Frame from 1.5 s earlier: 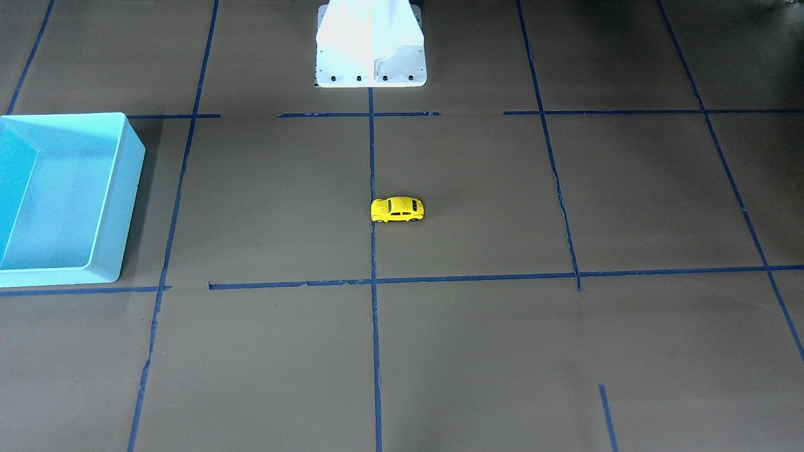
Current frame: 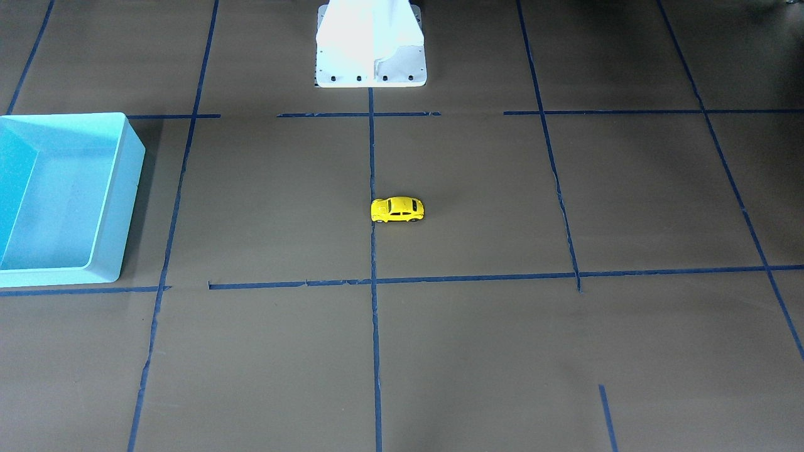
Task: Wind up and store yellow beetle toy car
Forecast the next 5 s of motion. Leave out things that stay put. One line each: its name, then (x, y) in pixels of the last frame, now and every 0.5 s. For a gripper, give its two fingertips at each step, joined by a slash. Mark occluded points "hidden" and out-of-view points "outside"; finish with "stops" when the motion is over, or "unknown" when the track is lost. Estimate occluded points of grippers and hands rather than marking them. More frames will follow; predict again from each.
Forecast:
robot's left gripper: outside outside outside outside outside/(762, 137) (730, 161)/(678, 136) (620, 159)/(581, 125) (514, 139)/(491, 100) (456, 148)/(443, 110) (419, 180)/(412, 141) (406, 202)/(400, 164)

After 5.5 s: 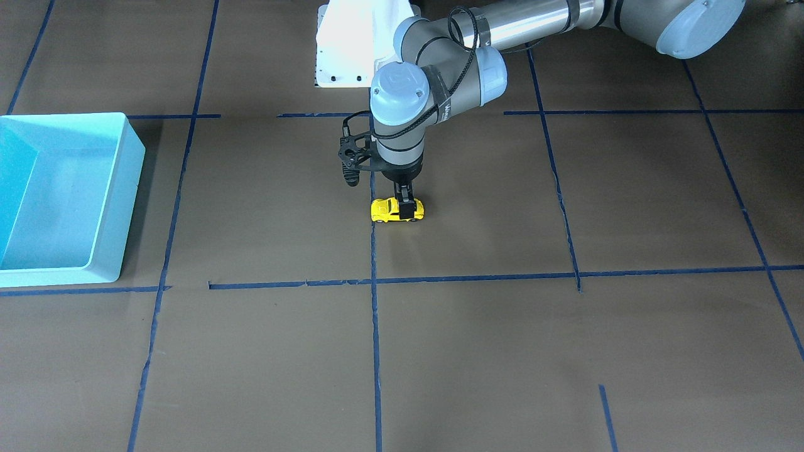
robot's left gripper: (405, 213)/(400, 176) (402, 221)/(397, 184) (397, 225)/(392, 188) (395, 223)/(391, 186) (396, 221)/(392, 188) (395, 216)/(392, 191) (395, 212)/(393, 191) (397, 207)/(395, 191) (398, 202)/(396, 186) (388, 205)/(388, 190) (391, 210)/(390, 195)

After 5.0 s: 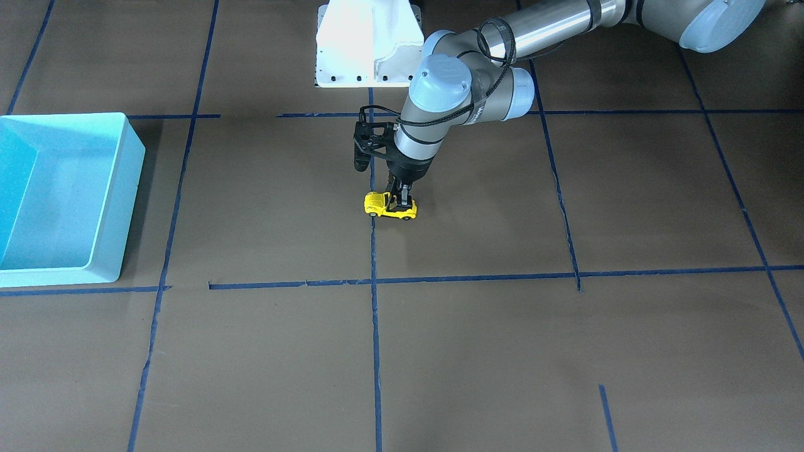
yellow beetle toy car: (391, 206) (399, 205) (409, 203) (423, 202) (445, 201) (467, 200) (396, 203) (323, 206) (253, 210) (186, 213) (161, 215)
robot's left gripper: (391, 210)/(391, 195) (395, 210)/(395, 195) (404, 210)/(403, 195) (421, 206)/(420, 191) (439, 207)/(437, 192) (467, 205)/(465, 190) (489, 211)/(486, 180) (493, 211)/(489, 175) (517, 199)/(509, 162) (563, 184)/(546, 146) (634, 171)/(601, 135)

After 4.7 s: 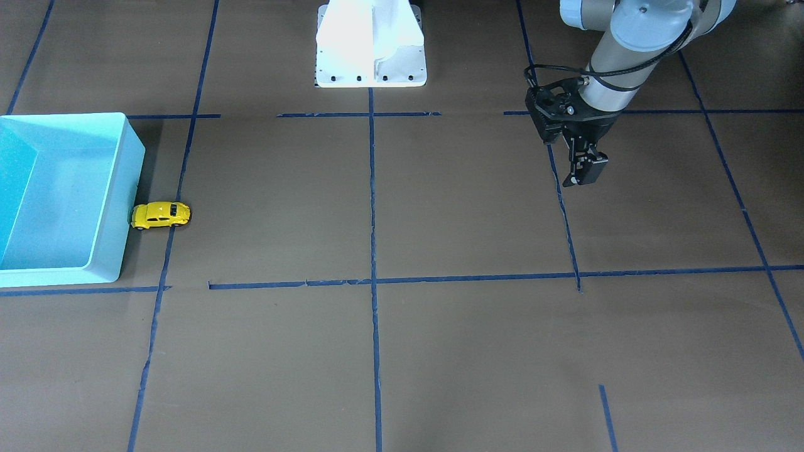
robot's left gripper: (585, 181)/(564, 142) (669, 167)/(628, 134) (749, 165)/(695, 140) outside/(759, 152) outside/(793, 148) outside outside outside outside outside outside
robot's right gripper: outside outside outside outside outside (85, 110)/(44, 154) (121, 103)/(89, 149) (150, 114)/(128, 158) (150, 128)/(138, 168) (157, 142)/(157, 182) (161, 167)/(162, 207)

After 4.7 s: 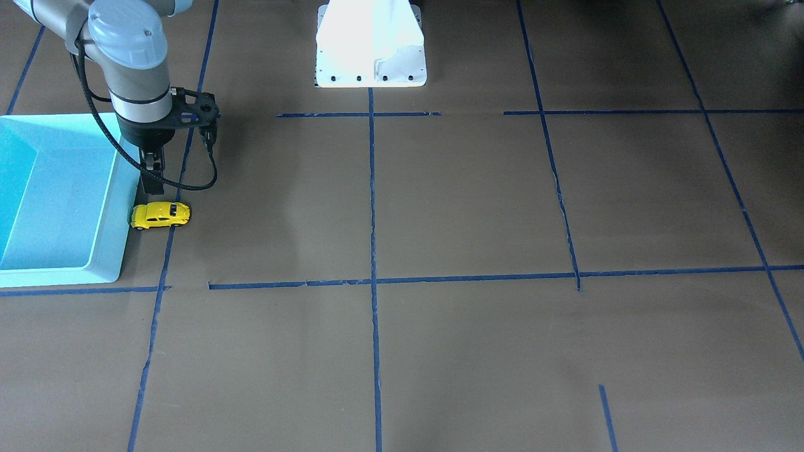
yellow beetle toy car: (161, 215) (161, 215) (161, 215) (161, 215) (161, 215) (162, 209) (163, 200) (98, 166) (61, 169) (51, 182) (60, 187)
robot's right gripper: (158, 152)/(159, 192) (161, 172)/(160, 212) (159, 182)/(154, 223) (159, 190)/(154, 230) (158, 194)/(153, 234) (160, 206)/(158, 226) (162, 192)/(159, 212) (104, 155)/(99, 177) (39, 150)/(35, 172) (36, 170)/(31, 190) (58, 177)/(53, 197)

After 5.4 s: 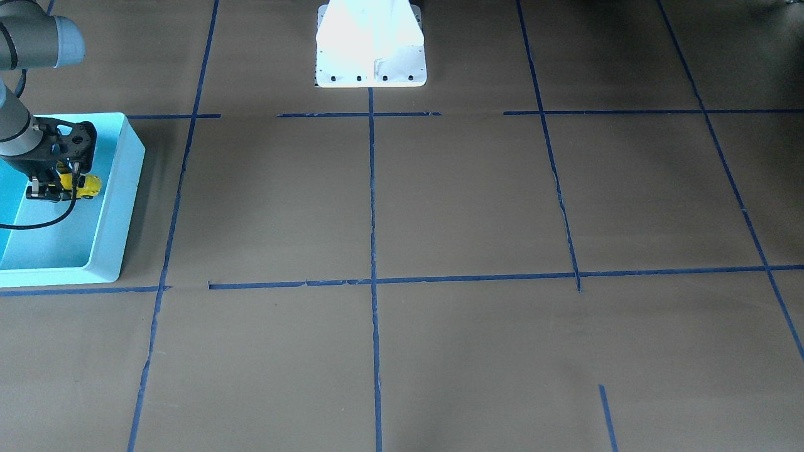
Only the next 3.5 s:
robot's right gripper: (70, 176)/(66, 195) (73, 172)/(69, 199) (55, 169)/(42, 211) outside outside outside outside outside

